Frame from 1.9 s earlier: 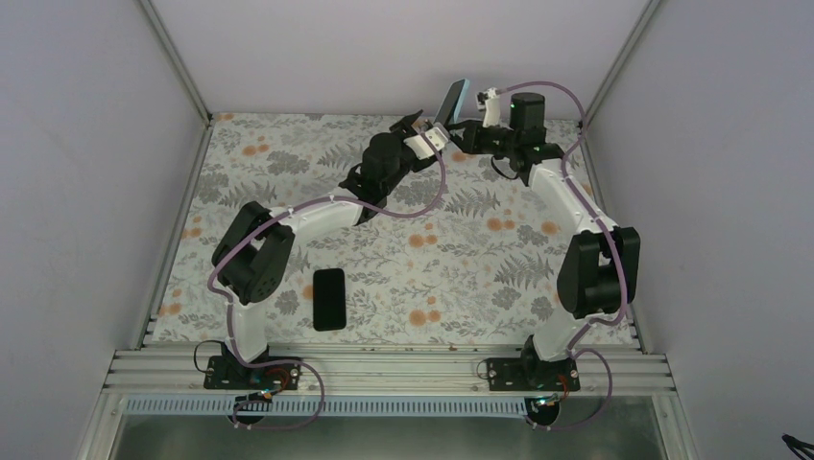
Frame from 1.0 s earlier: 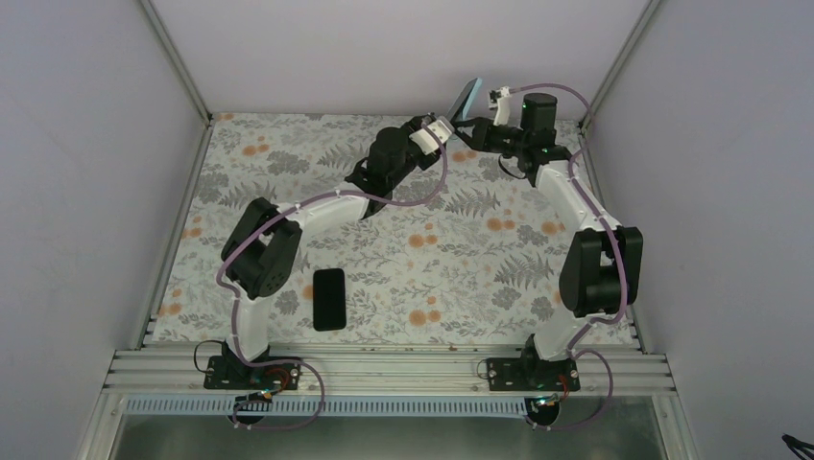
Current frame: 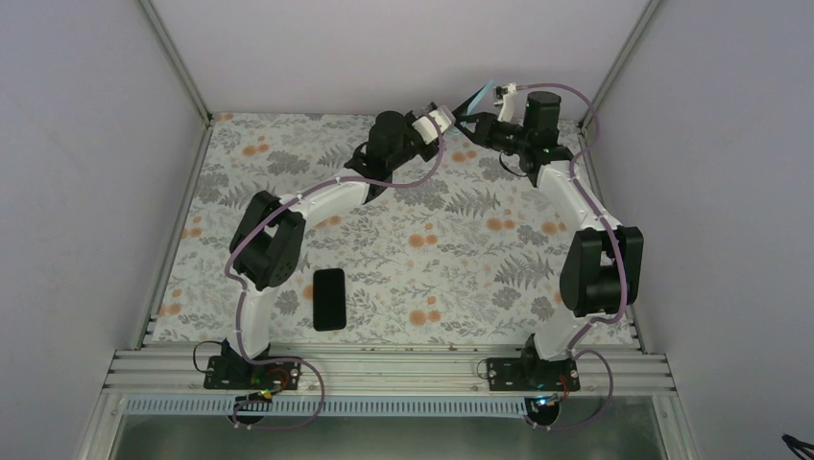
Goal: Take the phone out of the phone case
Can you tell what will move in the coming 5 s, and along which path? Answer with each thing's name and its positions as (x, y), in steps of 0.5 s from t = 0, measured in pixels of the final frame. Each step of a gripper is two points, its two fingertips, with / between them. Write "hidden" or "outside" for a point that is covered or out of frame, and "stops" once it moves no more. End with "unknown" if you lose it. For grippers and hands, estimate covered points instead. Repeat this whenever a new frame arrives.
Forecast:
black phone: (473, 100) (472, 100) (473, 97) (473, 96) (467, 104) (454, 117) (441, 124) (381, 93) (344, 109) (312, 151) (284, 187)
light blue phone case: (476, 100) (474, 100) (476, 97) (476, 96) (470, 104) (457, 117) (445, 125) (471, 118) (468, 137) (451, 163) (446, 188)
robot's left gripper: (445, 116)/(449, 121) (444, 115)/(447, 118) (445, 114)/(448, 118) (447, 109)/(449, 111) (441, 118)/(443, 121) (426, 132)/(427, 134) (420, 131)/(422, 134) (322, 91)/(324, 93) (335, 110)/(337, 112) (302, 162)/(303, 165) (271, 198)/(271, 200)
robot's right gripper: (453, 122)/(454, 123) (449, 121)/(451, 122) (449, 121)/(450, 121) (448, 116)/(450, 117) (445, 129)/(447, 129) (436, 148)/(438, 148) (438, 147)/(440, 146) (509, 135)/(512, 134) (481, 150)/(484, 150) (461, 182)/(463, 182) (457, 210)/(458, 211)

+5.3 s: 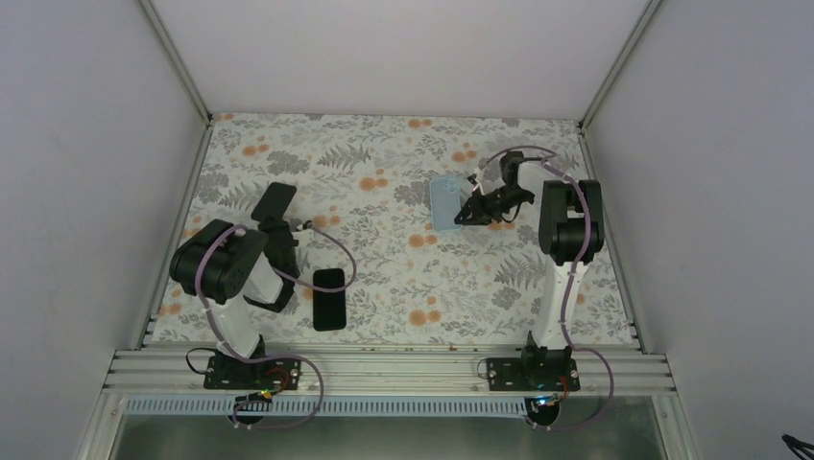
black phone: (272, 205) (274, 214) (275, 219) hidden hidden (301, 197) stops
magenta-edged phone in black case: (329, 299) (329, 299) (329, 299) (329, 299) (329, 299) (329, 299) (329, 299) (329, 299) (331, 294) (334, 279) (337, 268)
robot's left gripper: (268, 212)/(268, 214) (268, 218)/(268, 228) (269, 206)/(267, 233) (282, 154)/(298, 180) (294, 167)/(311, 201) (296, 167)/(308, 187) (315, 227)/(315, 227) (327, 243)/(328, 243) (327, 244)/(327, 244) (323, 243)/(323, 243) (297, 220)/(308, 244)
robot's right gripper: (456, 222)/(458, 223) (451, 225)/(459, 228) (448, 215)/(471, 220) (455, 196)/(483, 192) (447, 195)/(475, 181) (388, 285)/(389, 259) (354, 322)/(353, 321) (339, 339)/(339, 338) (335, 333)/(334, 332) (366, 286)/(366, 285) (362, 284)/(365, 247)

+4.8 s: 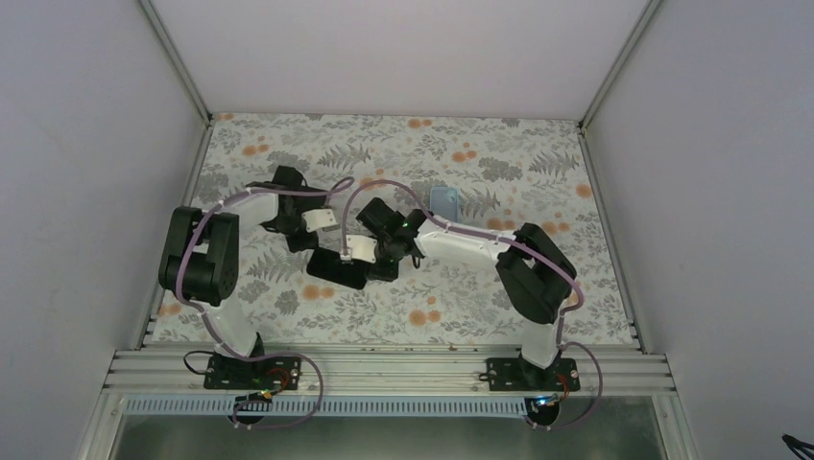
magenta-edged phone in black case: (337, 268) (337, 268) (337, 268) (343, 265) (357, 257) (368, 250) (369, 244) (371, 222) (376, 198) (375, 185) (370, 177)
robot's left gripper: (314, 241)/(316, 247) (270, 196)/(290, 226) (263, 191)/(286, 219) (257, 192)/(283, 219) (265, 193)/(291, 218) (290, 192)/(305, 229) (306, 177)/(314, 218) (311, 159)/(324, 191) (327, 172)/(333, 187) (336, 162)/(345, 173) (351, 163)/(357, 171)
robot's right gripper: (368, 279)/(370, 258) (356, 286)/(359, 250) (348, 290)/(352, 254) (347, 289)/(353, 254) (347, 280)/(352, 254) (376, 266)/(381, 241) (378, 259)/(382, 234) (381, 239)/(386, 211) (385, 212)/(394, 184) (383, 201)/(395, 172) (376, 195)/(387, 166)

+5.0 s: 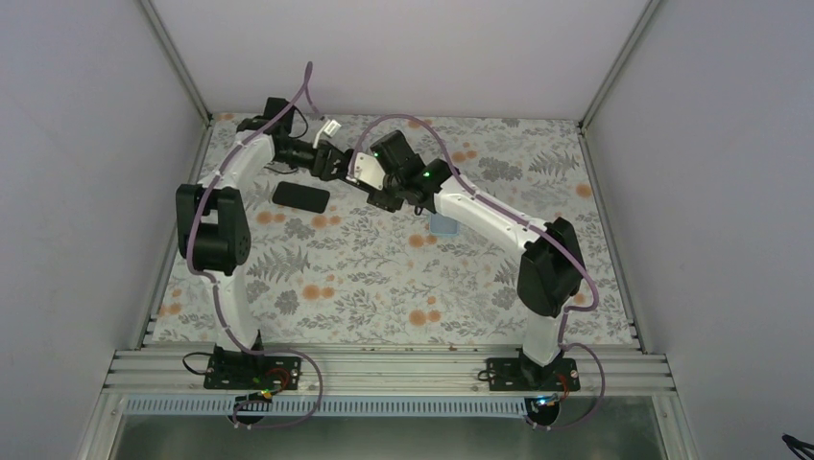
magenta-edged phone in black case: (370, 177) (367, 173) (366, 173) (371, 168) (376, 173) (379, 177) (378, 178) (382, 180) (382, 180) (381, 182) (384, 188)
robot's left gripper: (352, 163)/(358, 171) (357, 164)/(358, 166) (358, 162)/(358, 163) (358, 163)/(358, 165) (362, 168)/(362, 169) (365, 171)/(365, 173) (364, 171)/(365, 173) (368, 174)/(368, 176) (368, 174)/(368, 176) (368, 175)/(368, 176) (371, 182)/(370, 184)
robot's right gripper: (375, 195)/(387, 166) (374, 189)/(386, 160) (372, 190)/(388, 151) (422, 163)/(444, 127) (417, 183)/(422, 172) (412, 184)/(412, 179) (413, 189)/(414, 181) (414, 187)/(415, 177) (415, 191)/(415, 187) (416, 191)/(416, 189) (419, 200)/(419, 197)

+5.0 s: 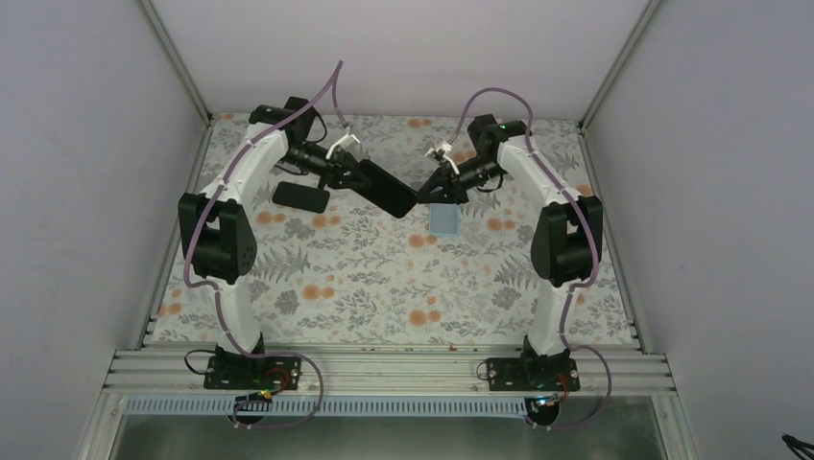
magenta-edged phone in black case: (384, 188) (382, 201) (381, 211) (383, 212) (383, 206) (384, 203) (384, 199) (385, 197) (388, 199) (390, 207) (393, 216)
robot's left gripper: (371, 182)/(371, 184) (370, 194)/(369, 197) (369, 201)/(368, 204) (370, 204)/(369, 207) (371, 198)/(370, 201) (371, 196)/(370, 199) (372, 192)/(371, 195) (371, 190)/(370, 193) (373, 194)/(372, 197) (375, 199)/(374, 203) (381, 210)/(379, 214)
robot's right gripper: (419, 200)/(418, 198) (416, 219)/(416, 216) (415, 231)/(414, 228) (417, 227)/(417, 226) (417, 231)/(415, 216) (417, 217)/(416, 200) (413, 219)/(417, 201) (412, 208)/(413, 205) (418, 209)/(418, 206) (422, 217)/(421, 214) (427, 226)/(426, 223)

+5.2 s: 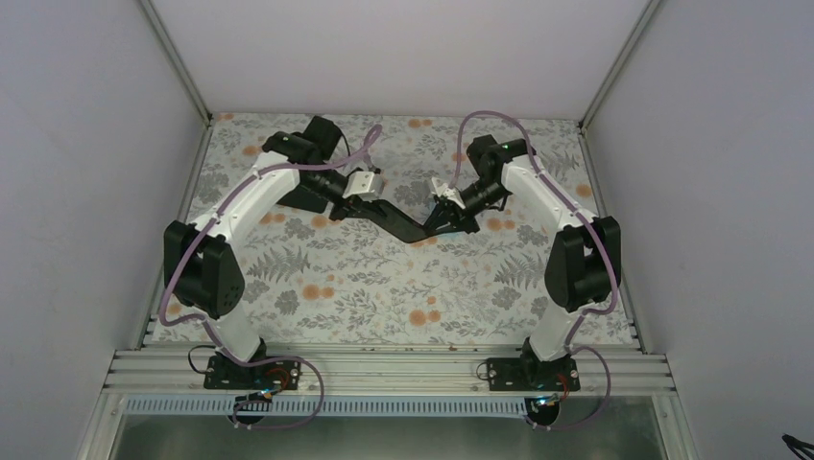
magenta-edged phone in black case: (394, 220) (405, 230) (408, 232) (402, 216) (396, 212) (395, 204) (394, 195) (393, 185) (399, 179) (395, 180) (387, 177)
robot's left gripper: (385, 216)/(384, 220) (396, 228)/(395, 232) (399, 229)/(398, 233) (396, 213)/(395, 217) (384, 208)/(383, 211) (379, 193)/(378, 196) (385, 186)/(385, 188) (386, 165)/(386, 181) (375, 141)/(381, 161) (383, 134)/(391, 154) (398, 121)/(407, 144)
robot's right gripper: (430, 232)/(429, 229) (439, 244)/(438, 242) (440, 238)/(439, 236) (431, 229)/(431, 225) (405, 221)/(407, 212) (397, 209)/(398, 206) (403, 204)/(404, 201) (402, 194)/(403, 192) (404, 195)/(405, 193) (396, 197)/(397, 196) (388, 188)/(389, 188)

